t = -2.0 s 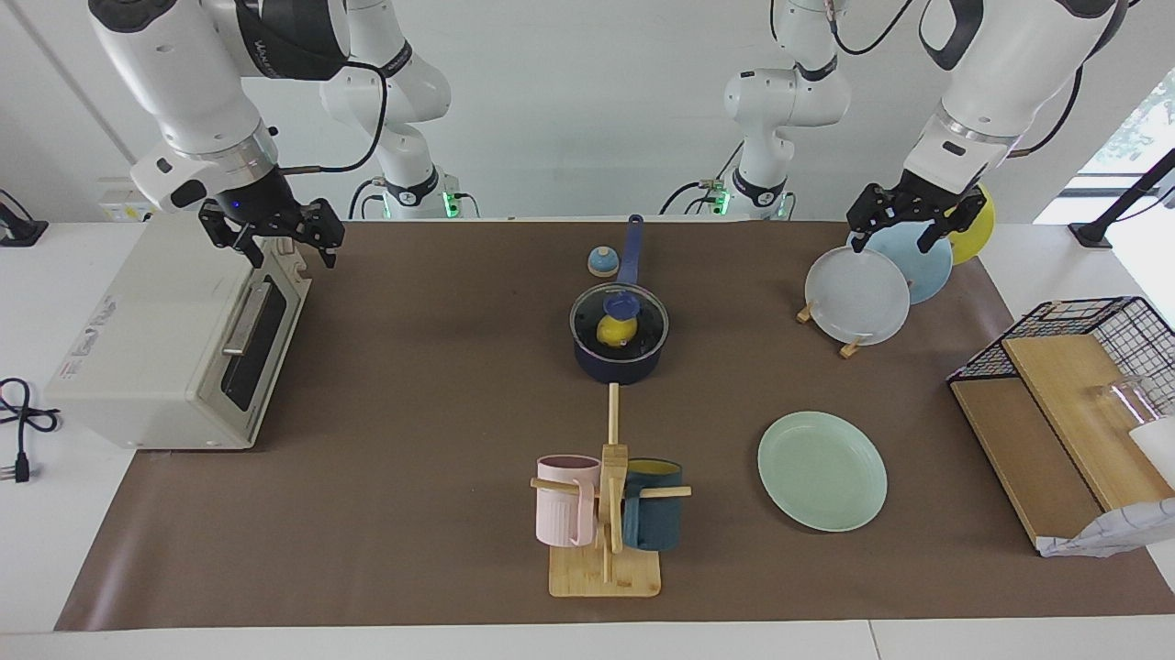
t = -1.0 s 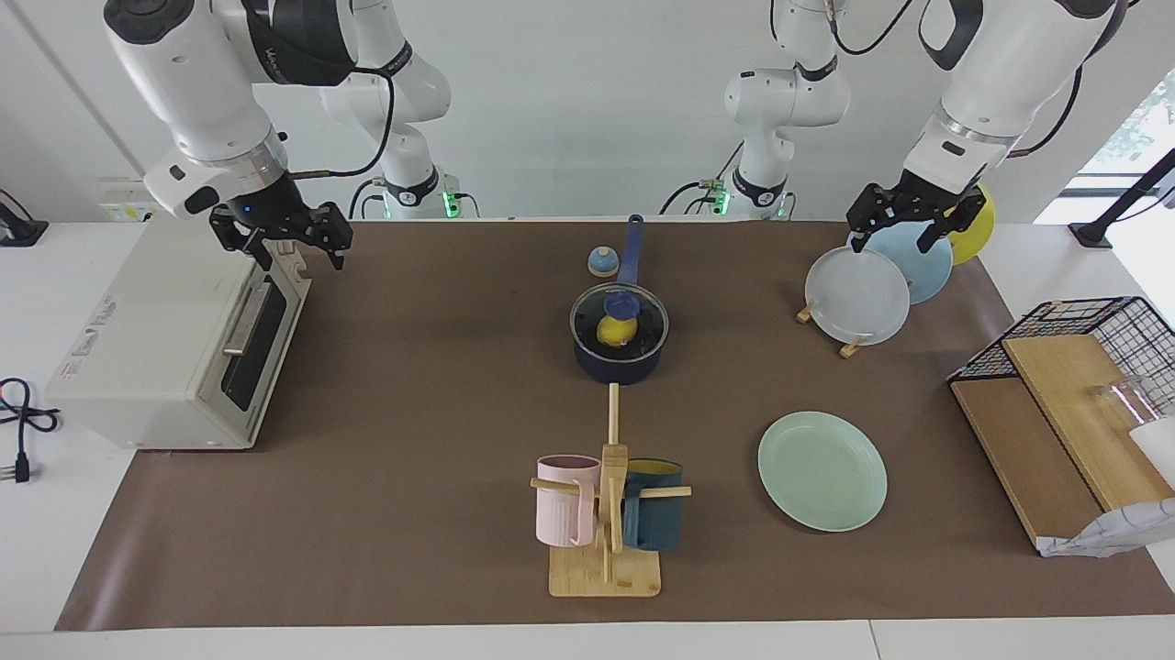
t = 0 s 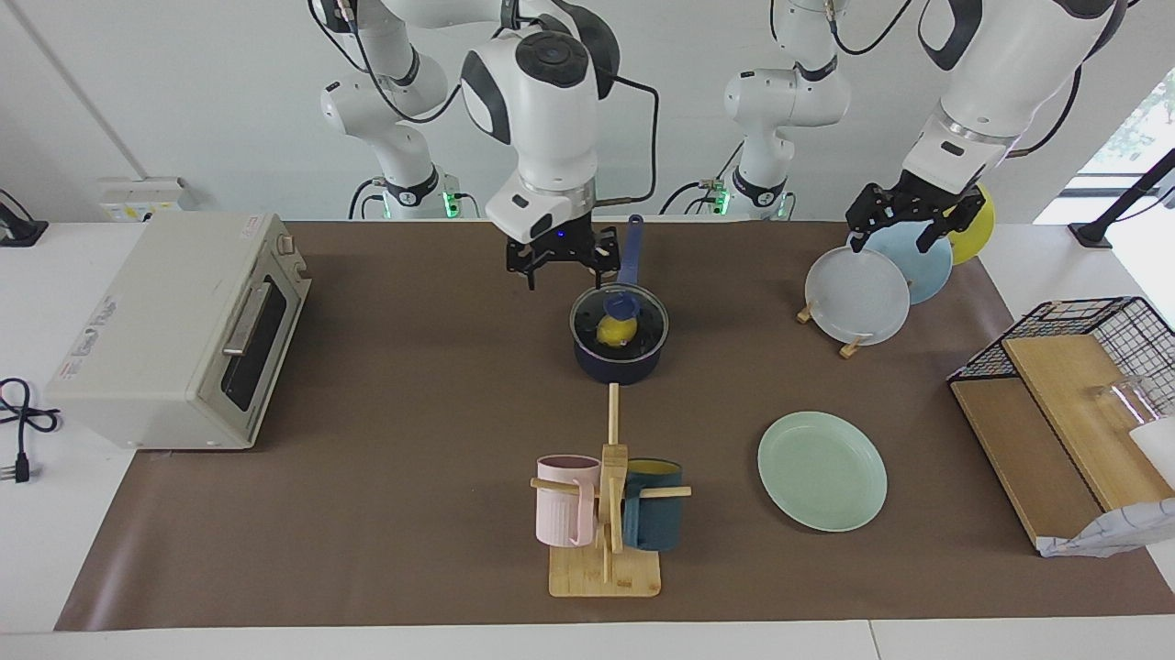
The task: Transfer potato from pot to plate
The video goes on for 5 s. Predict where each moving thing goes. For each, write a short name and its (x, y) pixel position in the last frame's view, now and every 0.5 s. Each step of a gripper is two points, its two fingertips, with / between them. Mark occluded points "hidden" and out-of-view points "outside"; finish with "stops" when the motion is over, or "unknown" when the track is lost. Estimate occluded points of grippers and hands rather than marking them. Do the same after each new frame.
glass lid with blue knob: (619, 321) (619, 321) (619, 321) (619, 321) (619, 321) (604, 325) (543, 341) (395, 385) (374, 391) stops
robot's left gripper: (861, 247)/(922, 246) (860, 247)/(921, 246) (860, 247)/(921, 246) (859, 248)/(920, 247) (861, 250)/(921, 249) (852, 250)/(913, 250) (804, 252)/(865, 250) (692, 261)/(746, 253) (608, 321)/(654, 308) (595, 331)/(640, 318) (595, 329)/(641, 319)
robot's right gripper: (536, 287)/(596, 287) (596, 311)/(649, 310) (591, 309)/(642, 307) (596, 307)/(646, 304) (602, 310)/(637, 308) (602, 310)/(637, 308) (525, 325)/(565, 322) (367, 374)/(408, 365) (351, 380)/(388, 371) stops

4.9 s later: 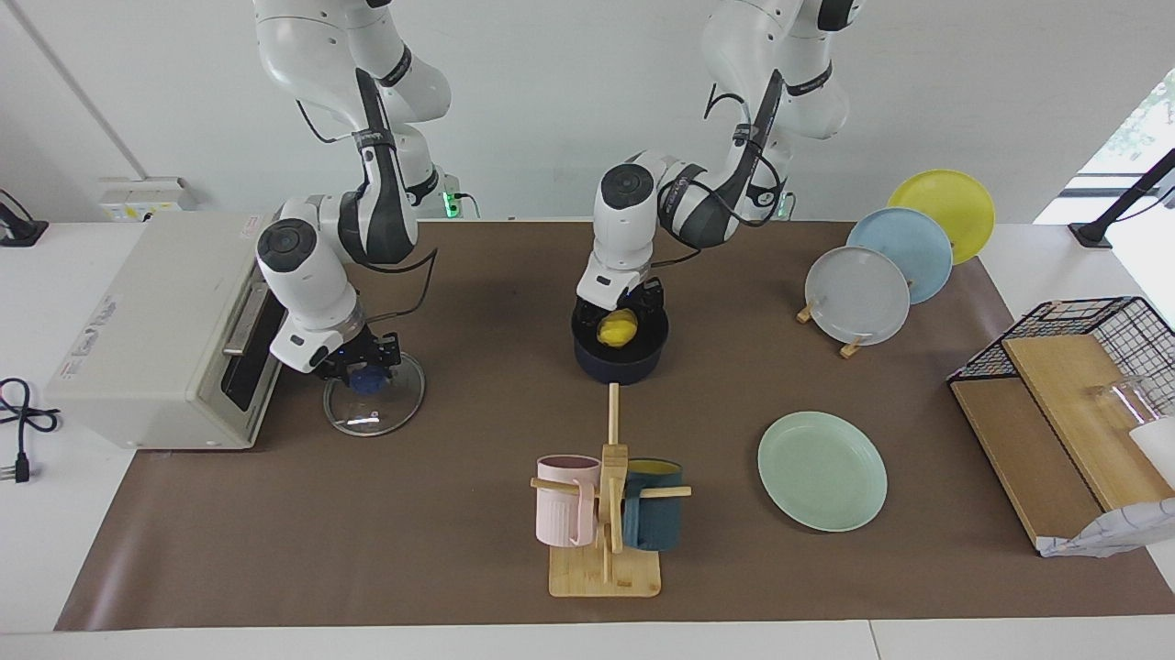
yellow potato: (617, 328) (617, 328) (617, 330) (617, 330) (629, 320) (699, 314) (819, 382) (827, 437) (823, 460) stops
robot's left gripper: (594, 329)/(640, 319) (595, 327)/(640, 317) (597, 328)/(632, 320) (599, 328)/(631, 321) (613, 316)/(645, 308) (682, 307)/(717, 299) (808, 372)/(843, 367) (821, 440)/(857, 438) (811, 454)/(845, 452) (811, 447)/(863, 443) (870, 349)/(929, 345)
robot's right gripper: (350, 383)/(387, 375) (326, 362)/(383, 350) (275, 272)/(344, 263) (259, 252)/(327, 246) (259, 240)/(326, 235) (262, 241)/(330, 237) (260, 241)/(328, 238) (256, 241)/(325, 238) (249, 250)/(318, 247) (250, 257)/(318, 254) (245, 257)/(313, 255)

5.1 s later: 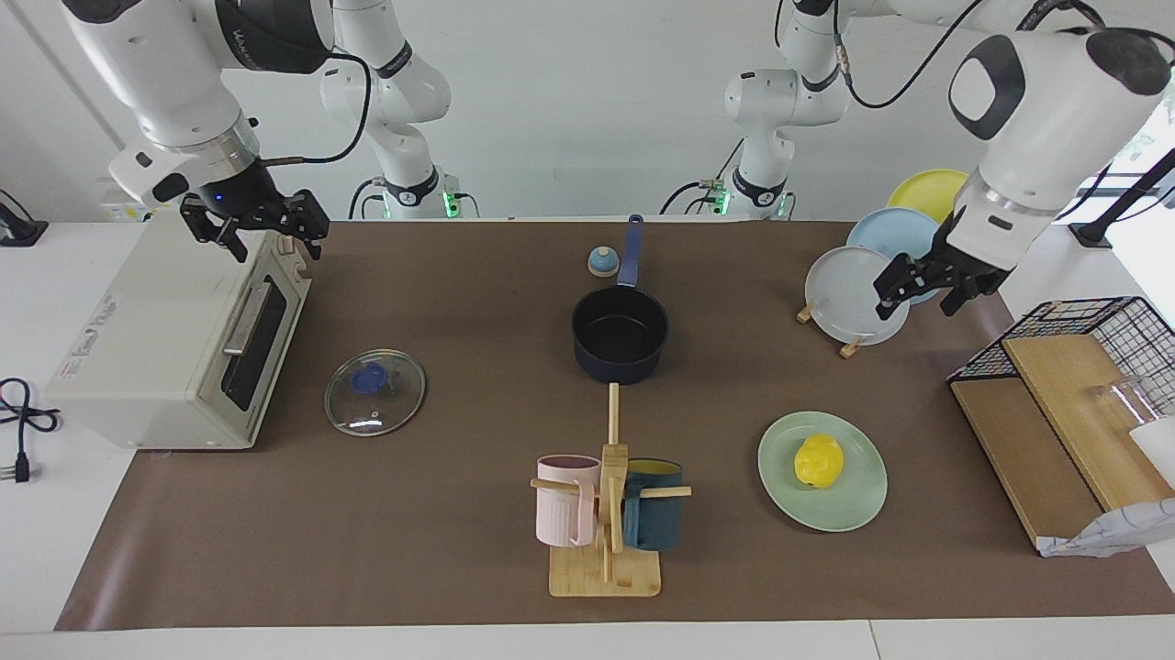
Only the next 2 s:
robot's left gripper: (887, 311)/(947, 307) (878, 222)/(936, 219) (876, 244)/(934, 242) (883, 242)/(943, 240) unknown

